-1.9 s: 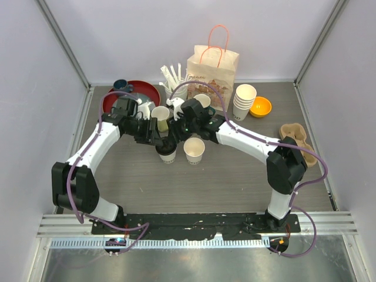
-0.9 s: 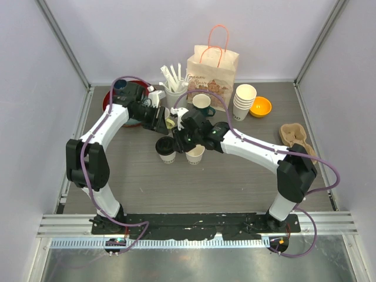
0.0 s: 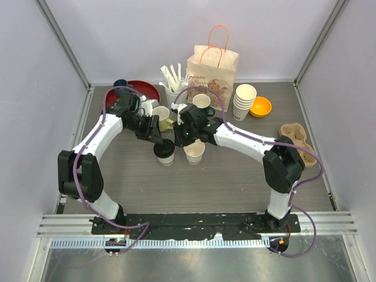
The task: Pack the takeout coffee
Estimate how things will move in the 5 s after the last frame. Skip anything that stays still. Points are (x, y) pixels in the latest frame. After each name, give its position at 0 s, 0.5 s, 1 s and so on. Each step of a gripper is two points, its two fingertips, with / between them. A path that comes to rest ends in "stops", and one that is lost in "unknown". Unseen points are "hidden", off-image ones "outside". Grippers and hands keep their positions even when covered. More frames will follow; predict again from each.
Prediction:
white paper cup with black lid: (164, 152) (163, 152) (163, 152) (162, 150) (158, 148) (157, 147) stops
robot's left gripper: (155, 141)/(162, 142) (150, 145)/(157, 145) (149, 144)/(155, 144) (149, 146)/(155, 145) (147, 143)/(153, 143) (143, 143)/(149, 142) (145, 135)/(151, 135) (145, 136)/(151, 136) (144, 139)/(150, 138) (144, 142)/(149, 141) (145, 139)/(150, 138)
robot's right gripper: (176, 144)/(178, 143) (174, 138)/(179, 137) (175, 153)/(180, 151) (174, 151)/(178, 149) (169, 142)/(173, 141) (170, 132)/(175, 130) (162, 139)/(170, 137) (160, 142)/(167, 140) (157, 138)/(162, 136) (156, 136)/(162, 133) (155, 135)/(161, 132)

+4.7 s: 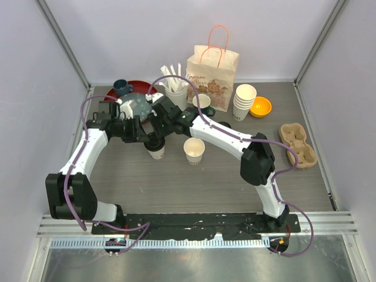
robot's right gripper: (156, 134)/(162, 130) (157, 138)/(162, 135) (159, 139)/(162, 137) (159, 139)/(163, 137) (159, 139)/(164, 137) (157, 138)/(165, 134) (182, 118)/(193, 116) (213, 127)/(219, 123) (215, 133)/(218, 130) (217, 130)/(217, 130) (217, 119)/(217, 119)

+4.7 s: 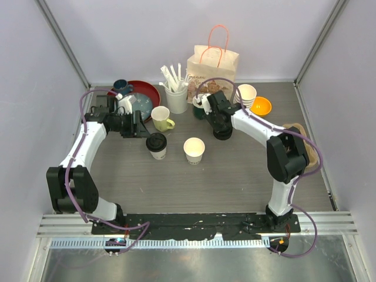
black cup lid: (223, 129) (210, 135) (198, 142) (194, 145) stops
robot's left gripper: (142, 136)/(150, 135) (141, 133)/(149, 132) (146, 129)/(155, 129) (146, 129)/(154, 129) (146, 129)/(154, 129) (146, 129)/(154, 129) (146, 129)/(154, 129) (146, 129)/(154, 129) (149, 131)/(158, 132) (164, 131)/(171, 133) (176, 140)/(183, 140)
robot's right gripper: (217, 127)/(217, 127) (209, 121)/(209, 121) (192, 144)/(192, 144) (190, 147)/(190, 147) (189, 146)/(189, 146) (189, 150)/(189, 150) (188, 149)/(188, 149) (186, 149)/(187, 148) (185, 151)/(188, 148) (185, 143)/(191, 139) (198, 133)/(206, 131)

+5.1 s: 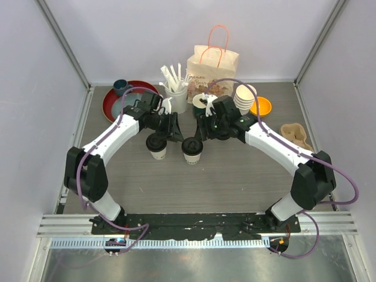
robot's left gripper: (178, 140)/(183, 140) (178, 147)/(182, 146) (181, 150)/(184, 149) (183, 151)/(185, 150) (183, 151)/(185, 151) (184, 151)/(185, 151) (184, 151)/(185, 151) (183, 150)/(186, 149) (184, 144)/(187, 144) (171, 139)/(178, 142) (164, 138)/(171, 142)
robot's right gripper: (196, 137)/(204, 134) (196, 145)/(204, 142) (198, 147)/(203, 145) (199, 147)/(203, 147) (199, 148)/(203, 148) (200, 149)/(204, 148) (200, 147)/(203, 146) (201, 146)/(204, 145) (200, 146)/(206, 144) (196, 146)/(205, 139) (195, 156)/(198, 149)

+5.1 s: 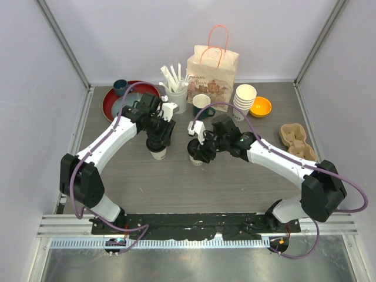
white paper cup with black lid: (157, 146) (159, 147) (157, 147) (150, 143) (145, 137) (143, 135) stops
white paper cup: (197, 152) (197, 152) (196, 146) (191, 135) (188, 128) (189, 124) stops
black cup lid: (197, 147) (198, 147) (197, 143) (192, 130) (188, 123) (188, 119) (189, 116) stops
paper bag with orange handles: (212, 77) (212, 77) (212, 77) (212, 77) (212, 77) (212, 77) (212, 77) (212, 77) (212, 77) (212, 77) (222, 70)
robot's left gripper: (163, 140)/(170, 144) (163, 142)/(167, 145) (162, 143)/(164, 144) (155, 138)/(157, 140) (149, 132)/(151, 133) (148, 129)/(151, 131) (146, 129)/(153, 132) (147, 124)/(156, 128) (143, 122)/(153, 127) stops
robot's right gripper: (194, 158)/(197, 151) (196, 154)/(197, 151) (193, 149)/(194, 148) (187, 135)/(188, 134) (184, 126)/(185, 125) (183, 120)/(184, 119) (181, 122)/(185, 117) (180, 113)/(188, 104) (211, 67)/(224, 56) (216, 80)/(221, 74) (222, 69)/(222, 69)

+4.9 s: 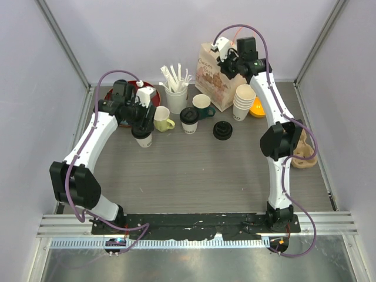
paper bag with orange handles: (220, 75) (238, 33) (215, 92) (186, 162) stops
robot's left gripper: (143, 124)/(153, 128) (140, 122)/(151, 127) (125, 120)/(140, 125) (122, 127)/(138, 132) (129, 128)/(143, 134) (131, 128)/(144, 133) (131, 127)/(144, 133) stops
robot's right gripper: (221, 71)/(221, 71) (239, 34)/(239, 34) (205, 112)/(205, 112) (195, 168)/(195, 168) (188, 173)/(193, 150) (248, 103)/(272, 105) (290, 125)/(303, 136) (296, 139)/(304, 148) (295, 138)/(301, 145) (295, 139)/(300, 145) (297, 137)/(303, 143)

